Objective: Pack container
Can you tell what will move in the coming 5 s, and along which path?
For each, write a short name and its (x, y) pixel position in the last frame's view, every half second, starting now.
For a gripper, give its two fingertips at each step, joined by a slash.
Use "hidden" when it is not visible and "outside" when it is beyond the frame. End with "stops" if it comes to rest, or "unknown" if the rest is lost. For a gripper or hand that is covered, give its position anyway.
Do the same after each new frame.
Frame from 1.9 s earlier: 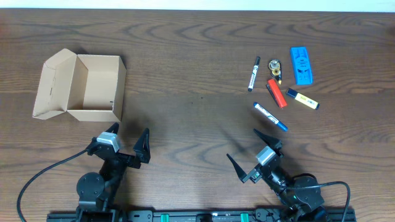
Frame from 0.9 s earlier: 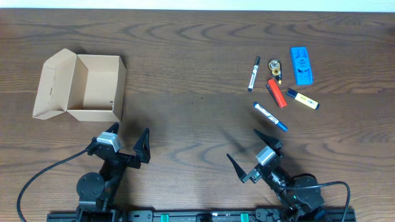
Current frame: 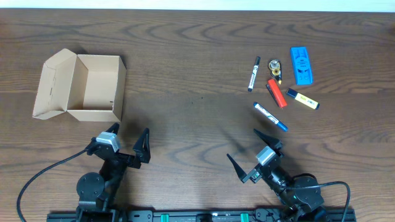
open cardboard box: (80, 86) (80, 86) (80, 86) (80, 86) (87, 82) (121, 66) (165, 65) (194, 83) (195, 91) stops
robot's left gripper: (118, 124)/(146, 130) (98, 117)/(132, 118) (97, 88)/(130, 92) (104, 88)/(133, 92) (110, 94)/(126, 96) (128, 84)/(128, 84) (182, 111)/(182, 112) (189, 119)/(189, 120) (190, 104)/(191, 132) (175, 103)/(195, 128) (137, 136)/(166, 157)

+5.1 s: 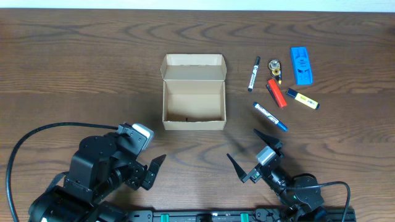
blue whiteboard eraser: (301, 65) (301, 65) (301, 65) (301, 65) (301, 65) (301, 65) (301, 65) (301, 65) (301, 65) (301, 64) (305, 54)
robot's right gripper: (229, 155)/(253, 131) (229, 155)/(253, 131) (229, 155)/(253, 131) (227, 157)/(251, 133) (229, 154)/(249, 135) (250, 110)/(279, 100) (279, 67)/(311, 64) (297, 62)/(325, 63) (291, 65)/(317, 66) (295, 69)/(306, 69) (298, 57)/(311, 57)

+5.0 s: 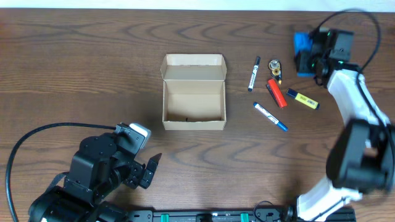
blue whiteboard eraser: (305, 54) (258, 75) (211, 95) (190, 106) (190, 110) (192, 113) stops
robot's right gripper: (298, 57)/(311, 57) (229, 56)/(241, 49) (192, 105)/(198, 94) (194, 114)/(198, 101) (192, 117)/(194, 104) (191, 121)/(194, 100) (217, 77)/(235, 54) (269, 74)/(294, 63) (262, 91)/(280, 84) (269, 98)/(286, 93) (269, 99)/(283, 95)

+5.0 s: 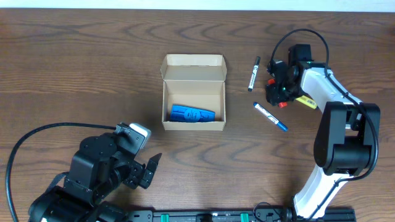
red stapler: (276, 93) (276, 94) (276, 98) (241, 47) (192, 87) (186, 97) (187, 99) (186, 101) (185, 97) stops
robot's right gripper: (269, 99)/(283, 95) (272, 97)/(279, 95) (273, 101)/(277, 101) (230, 50)/(234, 47) (185, 89)/(186, 85) (179, 100)/(179, 96) (184, 100)/(184, 95) (185, 105)/(185, 97) (185, 105)/(186, 93) (206, 68)/(215, 49) (273, 61)/(293, 51)

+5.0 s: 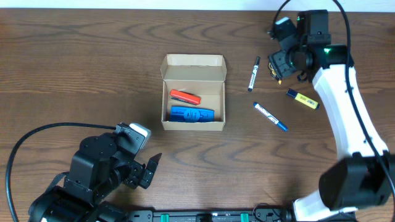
correction tape dispenser: (275, 70) (275, 70) (275, 71) (275, 72) (275, 73) hidden hidden (194, 100) (188, 108) (181, 115) (180, 116)
robot's right gripper: (273, 61)/(293, 51) (268, 63)/(292, 57) (265, 62)/(287, 60) (268, 64)/(280, 63) (270, 69)/(281, 68) (240, 45)/(252, 42) (183, 77)/(192, 67) (178, 103)/(182, 92) (173, 114)/(176, 103) (171, 118)/(176, 100) (221, 82)/(235, 60)

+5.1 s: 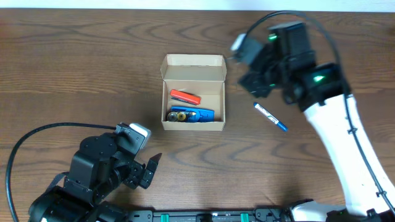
yellow highlighter with dark cap: hidden (303, 99) (303, 99) (303, 99) (301, 101) (294, 95) (264, 66) (213, 84) (214, 102) (216, 107) (216, 107)
robot's right gripper: (240, 79)/(256, 58) (296, 80)/(316, 69) (296, 96)/(319, 84) (288, 108)/(309, 97) (293, 104)/(302, 99) (296, 99)/(300, 99) (256, 58)/(260, 57) (208, 87)/(212, 86) (213, 95)/(217, 95) (210, 90)/(224, 90) (253, 62)/(270, 68)

